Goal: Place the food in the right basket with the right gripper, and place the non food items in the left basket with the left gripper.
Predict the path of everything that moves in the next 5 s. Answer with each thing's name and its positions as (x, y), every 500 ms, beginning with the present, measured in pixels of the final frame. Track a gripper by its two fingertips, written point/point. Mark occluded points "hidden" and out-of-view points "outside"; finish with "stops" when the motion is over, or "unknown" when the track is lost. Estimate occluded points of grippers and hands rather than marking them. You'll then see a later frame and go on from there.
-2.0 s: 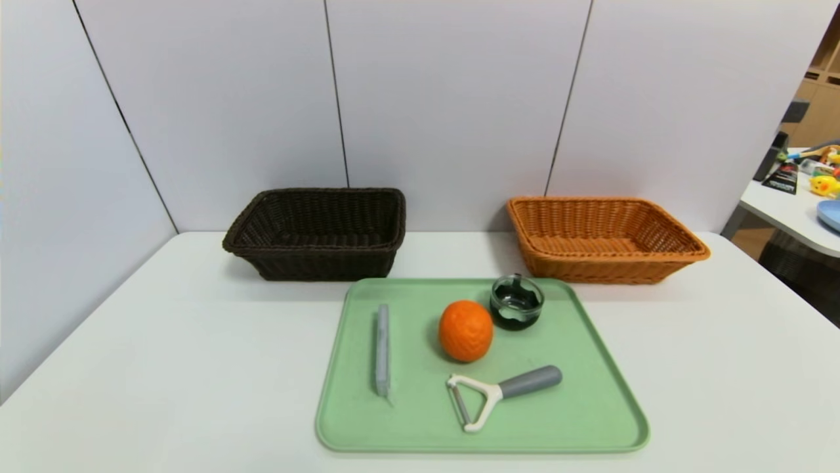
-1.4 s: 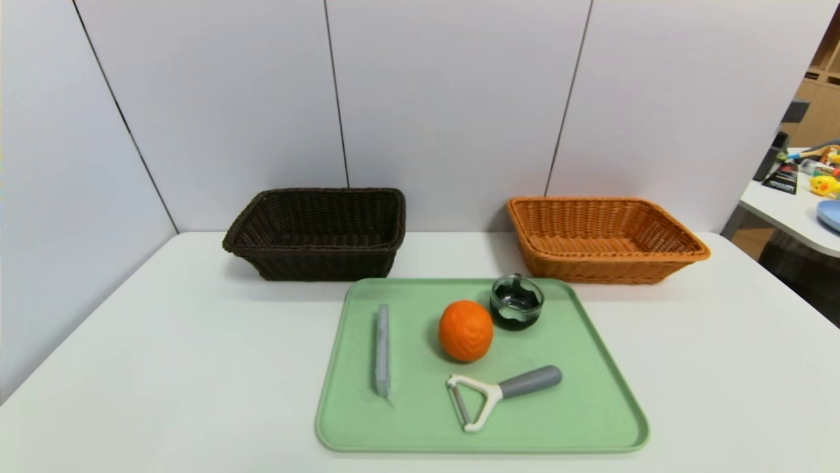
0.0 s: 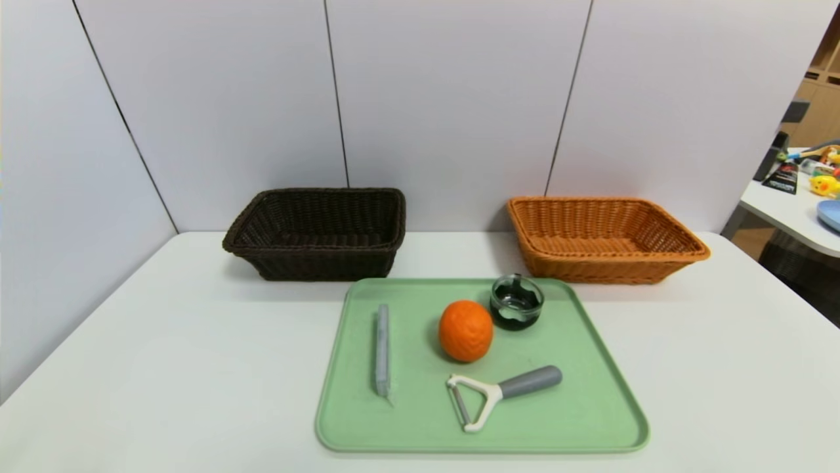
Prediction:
robot's left gripper: outside outside/(20, 315) outside/(62, 328) (31, 305)/(113, 325) (116, 305)/(185, 324) (166, 302)/(229, 316) (178, 312)/(239, 325) (179, 315)/(240, 327) (177, 317)/(238, 330) (173, 315)/(235, 328) (168, 315)/(231, 327)
robot's right gripper: outside outside outside outside (693, 331)/(716, 271) (586, 289)/(622, 247) (534, 286)/(580, 248) (471, 301)/(529, 259) (457, 302)/(526, 270) (442, 337)/(517, 311) (443, 338)/(512, 311)

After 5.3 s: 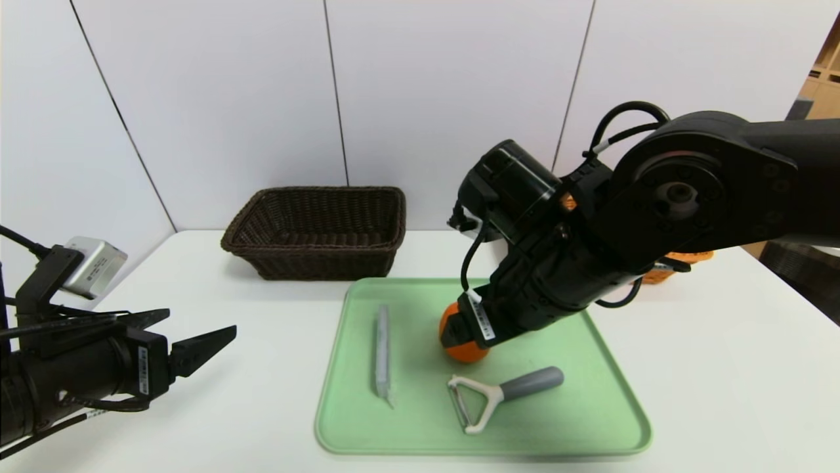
orange fruit: (466, 331) (466, 331) (466, 331) (466, 331) (466, 331) (469, 330) (478, 282) (490, 210) (555, 167) (598, 165) (609, 191)
robot's right gripper: (451, 343)/(518, 315) (453, 349)/(518, 319) (438, 335)/(499, 308) (435, 340)/(493, 312) (438, 346)/(493, 318) (447, 343)/(486, 324) (440, 327)/(479, 306) (446, 227)/(487, 205) (526, 180)/(565, 162) (576, 168)/(615, 154) (585, 198)/(621, 186)

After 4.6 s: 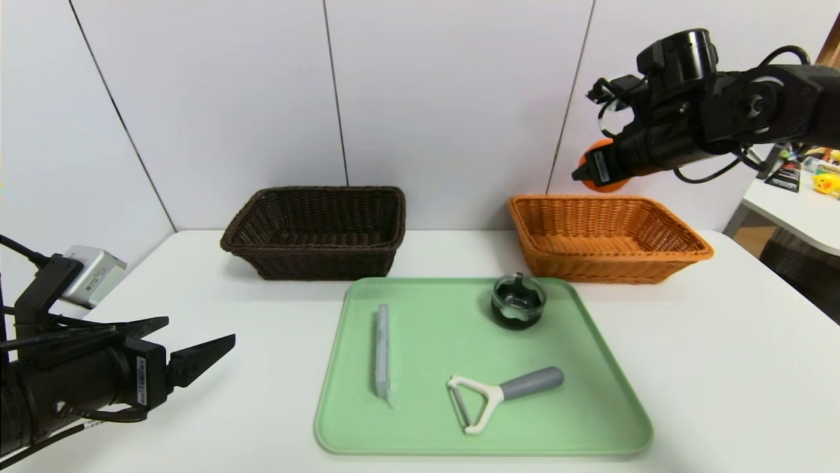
orange fruit: (605, 166) (610, 197) (607, 216) (601, 229) (598, 238) (604, 242) (608, 243) (610, 243) (610, 243) (610, 243) hidden
robot's right gripper: (580, 174)/(618, 160) (587, 204)/(623, 193) (585, 226)/(620, 216) (580, 236)/(614, 225) (576, 238)/(618, 225) (579, 230)/(627, 215) (582, 206)/(637, 187) (590, 201)/(654, 170) (597, 253)/(664, 217) (582, 268)/(656, 246) (553, 271)/(631, 265)

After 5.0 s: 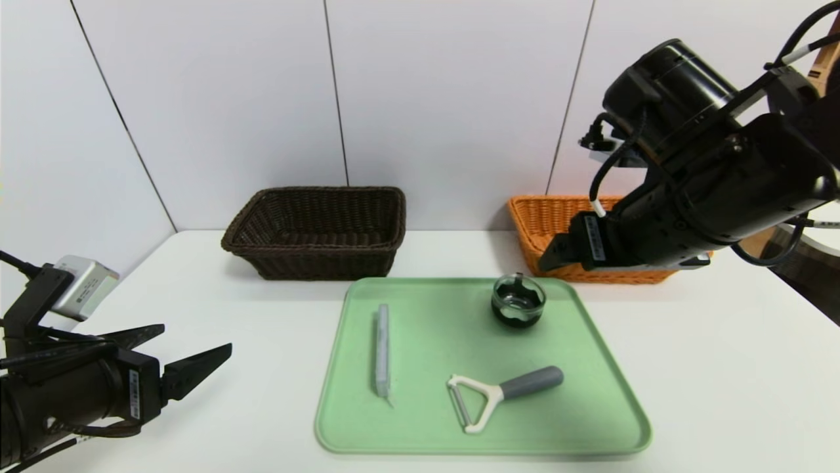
small dark glass cup: (517, 302) (517, 302) (517, 302) (517, 302) (517, 302) (518, 303) (520, 303) (520, 302) (514, 292) (494, 240) (466, 198)
robot's right gripper: (553, 271)/(631, 265) (525, 270)/(597, 267) (527, 279)/(593, 278) (521, 288)/(585, 286) (515, 295)/(577, 293) (523, 298)/(569, 296) (546, 298)/(548, 298) (547, 298)/(549, 298) (539, 285)/(541, 285) (522, 242)/(525, 242) (505, 166)/(507, 166)

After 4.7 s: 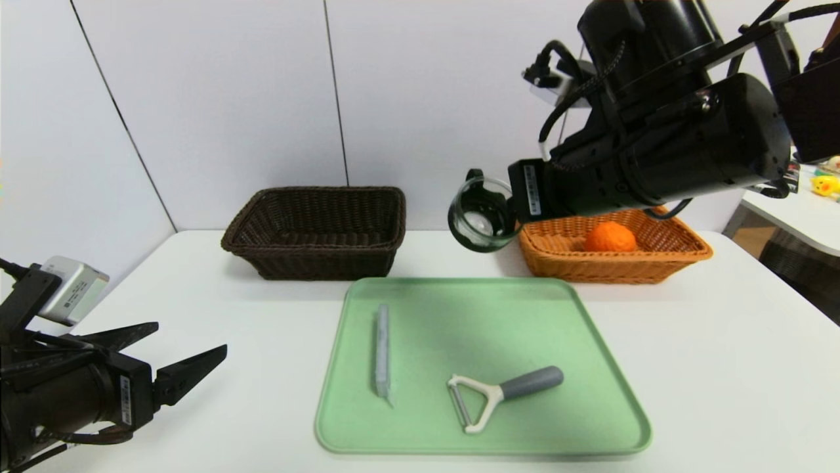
small dark glass cup: (484, 215) (449, 183) (414, 151) (391, 172) (370, 200) (366, 210) (364, 216) (359, 224) (345, 233) stops
robot's left gripper: (156, 328)/(222, 346) (156, 327)/(222, 345) (156, 328)/(222, 346) (156, 328)/(222, 346) (155, 330)/(221, 348) (153, 331)/(219, 351) (154, 338)/(220, 359) (155, 341)/(220, 362) stops
robot's right gripper: (515, 202)/(518, 201) (493, 144)/(495, 144) (446, 133)/(448, 132) (407, 161)/(408, 160) (391, 189)/(393, 188) (389, 181)/(391, 180) (383, 198)/(385, 197) (376, 217)/(378, 216) (370, 222)/(389, 209) (360, 208)/(398, 185) (356, 186)/(410, 150)

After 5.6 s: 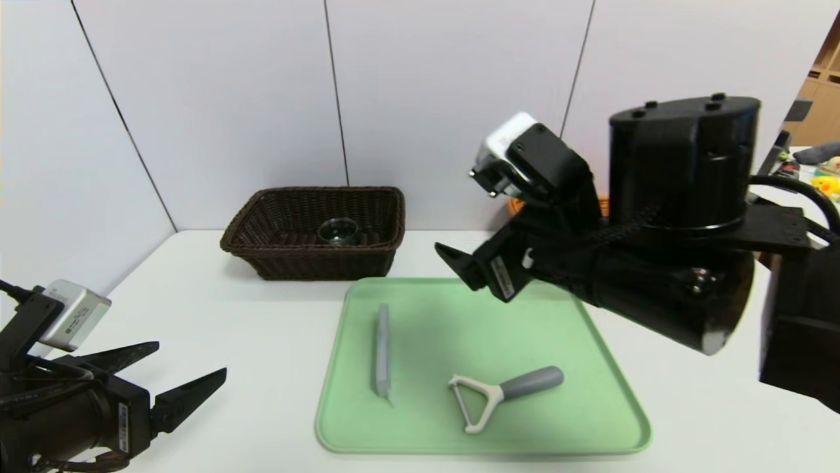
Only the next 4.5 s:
robot's left gripper: (158, 347)/(223, 369) (167, 346)/(231, 373) (164, 349)/(229, 377) (184, 325)/(251, 353) (253, 304)/(327, 329) (312, 312)/(387, 334) (326, 317)/(400, 333) (342, 328)/(413, 341) (349, 337)/(418, 348) (346, 342)/(413, 351)
robot's right gripper: (447, 247)/(510, 192) (563, 297)/(628, 250) (622, 329)/(693, 288) (635, 334)/(708, 292) (640, 343)/(713, 300) (644, 344)/(717, 300) (651, 346)/(725, 301) (652, 347)/(727, 301) (660, 355)/(735, 308) (660, 356)/(735, 308)

